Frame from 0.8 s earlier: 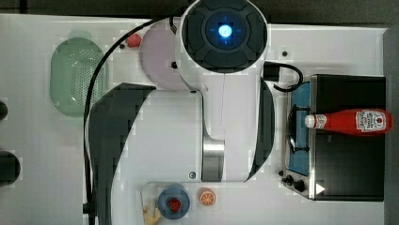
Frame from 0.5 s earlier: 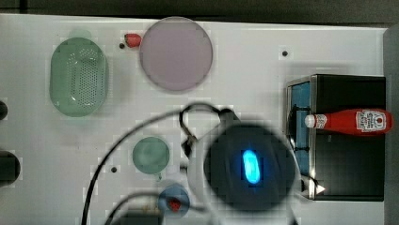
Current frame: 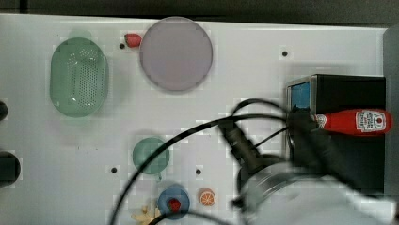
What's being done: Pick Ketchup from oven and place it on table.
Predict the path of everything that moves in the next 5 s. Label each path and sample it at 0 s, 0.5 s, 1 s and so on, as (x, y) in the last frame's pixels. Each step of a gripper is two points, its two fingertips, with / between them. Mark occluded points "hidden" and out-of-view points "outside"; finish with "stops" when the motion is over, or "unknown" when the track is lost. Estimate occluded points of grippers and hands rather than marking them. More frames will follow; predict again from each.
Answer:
red ketchup bottle: (352, 122) (352, 122) (350, 120) (349, 118) (348, 114) (353, 118) (359, 119) (354, 83) (350, 52) hidden hidden
gripper: (264, 178)/(236, 132) (328, 157)/(319, 115) (379, 168)/(381, 132) (373, 144)/(374, 111) (351, 131)/(352, 101) (356, 131)/(359, 109) (365, 137)/(368, 113) (369, 129)/(366, 98) (290, 101)/(277, 71) (205, 131)/(189, 111) (211, 127)/(199, 110)

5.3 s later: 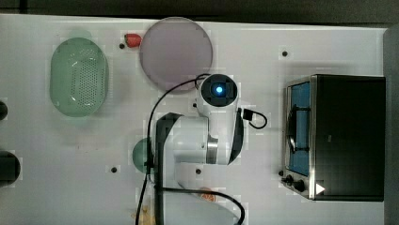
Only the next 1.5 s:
gripper: (218, 130)/(206, 114) (222, 136)/(208, 115) (215, 130)/(199, 105) (230, 89)/(203, 47)

